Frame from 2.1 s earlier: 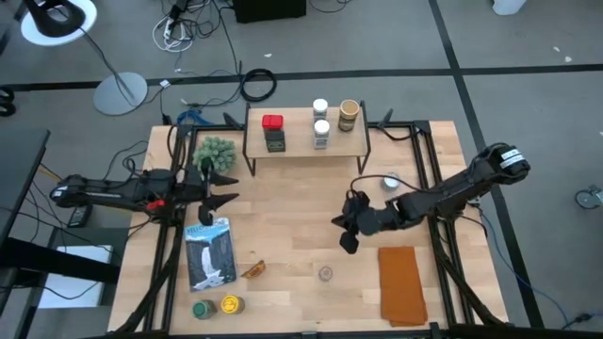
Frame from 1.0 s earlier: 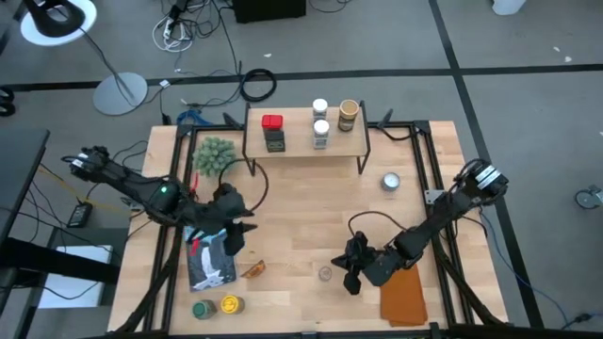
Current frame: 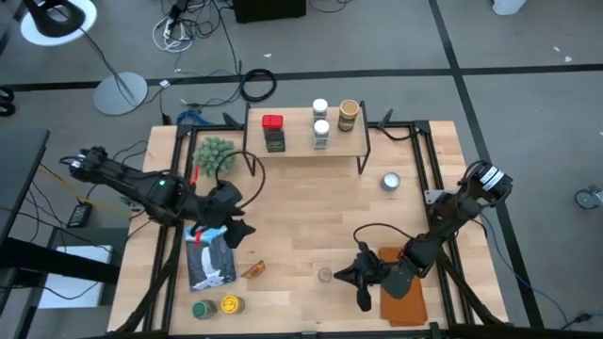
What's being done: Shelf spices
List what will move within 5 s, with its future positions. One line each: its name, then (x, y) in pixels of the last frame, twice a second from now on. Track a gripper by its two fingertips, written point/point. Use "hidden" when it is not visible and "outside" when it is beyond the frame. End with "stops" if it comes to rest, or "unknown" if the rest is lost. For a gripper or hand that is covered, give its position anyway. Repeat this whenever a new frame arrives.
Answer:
robot's left gripper: (246, 213)/(256, 230) (225, 238)/(243, 250) (225, 280)/(247, 289) (220, 306)/(243, 314) (223, 302)/(246, 307) (224, 300)/(248, 305) (227, 303)/(249, 309) (227, 304)/(246, 312) (230, 306)/(244, 314) (226, 311)/(238, 322) (229, 311)/(240, 324)
robot's right gripper: (335, 276)/(335, 276) (340, 281)/(340, 281) (354, 289)/(354, 289) (355, 289)/(355, 289) (354, 289)/(354, 289) (353, 289)/(353, 289) (353, 290)/(353, 290) stops

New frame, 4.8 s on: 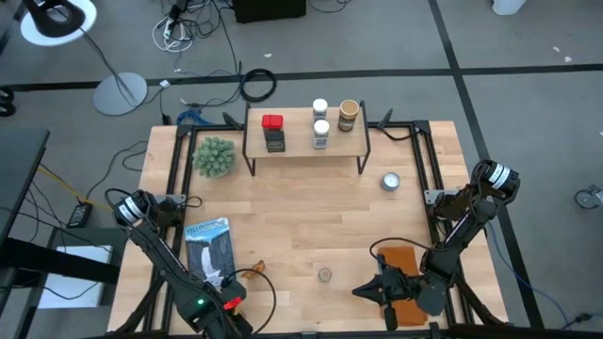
yellow-lidded spice jar: hidden hidden hidden (287, 196) (290, 172) (293, 148) (296, 130) stops
robot's left gripper: (227, 311)/(238, 323) (237, 300)/(247, 314) (262, 247)/(267, 264) (280, 182)/(283, 197) (279, 147)/(278, 163) (285, 133)/(284, 148) (292, 118)/(292, 133) (288, 123)/(287, 138) (295, 124)/(294, 139) stops
robot's right gripper: (353, 293)/(353, 293) (353, 292)/(353, 292) (345, 283)/(345, 283) (345, 276)/(345, 276) (343, 271)/(343, 270) stops

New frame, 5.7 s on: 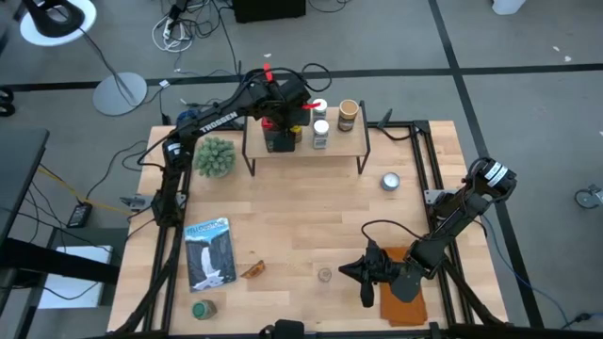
robot's left gripper: (294, 119)/(294, 136) (294, 115)/(294, 133) (295, 109)/(295, 130) (296, 103)/(297, 125) (286, 111)/(288, 133) (296, 155)/(295, 177) (307, 202)/(304, 227) (296, 239)/(294, 263) (255, 230)/(255, 254) (245, 230)/(246, 254) (255, 236)/(255, 260)

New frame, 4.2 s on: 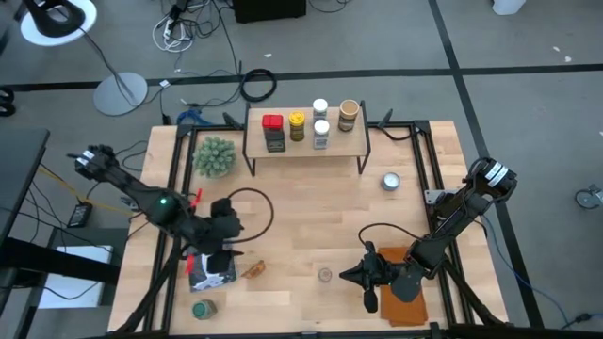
robot's left gripper: (246, 229)/(245, 252) (254, 234)/(254, 257) (248, 241)/(249, 263) (213, 262)/(218, 280) (193, 291)/(202, 307) (194, 295)/(202, 311) (195, 279)/(202, 297) (177, 293)/(184, 311) (181, 310)/(188, 325) (199, 311)/(205, 326) (223, 290)/(229, 305)
robot's right gripper: (340, 276)/(340, 275) (340, 275)/(340, 275) (339, 275)/(339, 275) (339, 279)/(339, 278) (340, 281)/(340, 281) (340, 282)/(340, 281) (335, 278)/(335, 277) (338, 284)/(338, 284) (339, 286)/(339, 285) (341, 289)/(341, 288) (341, 292)/(341, 292)

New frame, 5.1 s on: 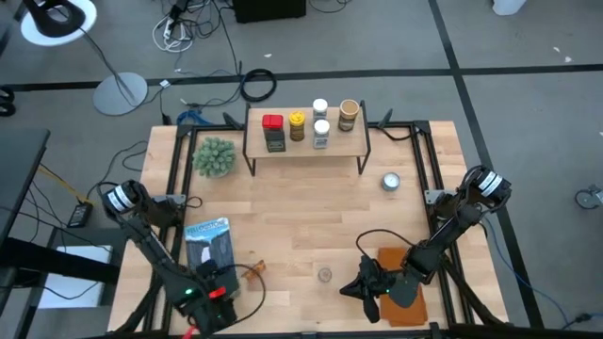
green-lidded spice jar: hidden hidden hidden (261, 271) (261, 271) (262, 270) (265, 266) (265, 258) (266, 254) (270, 260) (279, 264)
small brown wrapper: (253, 270) (269, 258) (273, 254) (273, 253) (273, 252) (273, 252) (274, 251) stops
robot's left gripper: (228, 286)/(234, 301) (252, 260)/(258, 274) (267, 256)/(273, 271) (259, 262)/(264, 278) (249, 266)/(254, 283) (253, 263)/(258, 278) (252, 254)/(260, 266) (253, 258)/(261, 270) (245, 250)/(254, 262) (252, 243)/(261, 255) (275, 259)/(280, 274)

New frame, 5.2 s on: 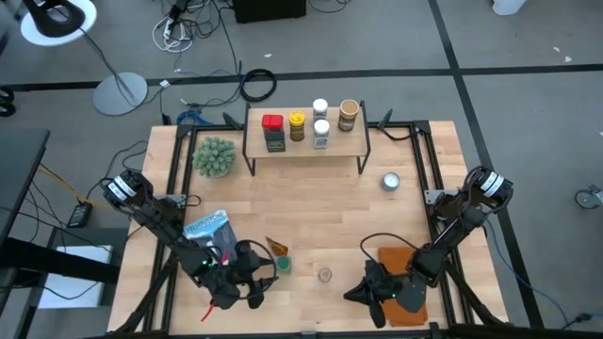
robot's left gripper: (274, 262)/(279, 277) (271, 255)/(274, 272) (279, 259)/(280, 276) (279, 254)/(279, 271) (279, 251)/(283, 267) (283, 256)/(286, 271) (282, 256)/(286, 271) (292, 253)/(295, 268) (296, 254)/(298, 270) (304, 257)/(305, 273) (309, 256)/(309, 281)

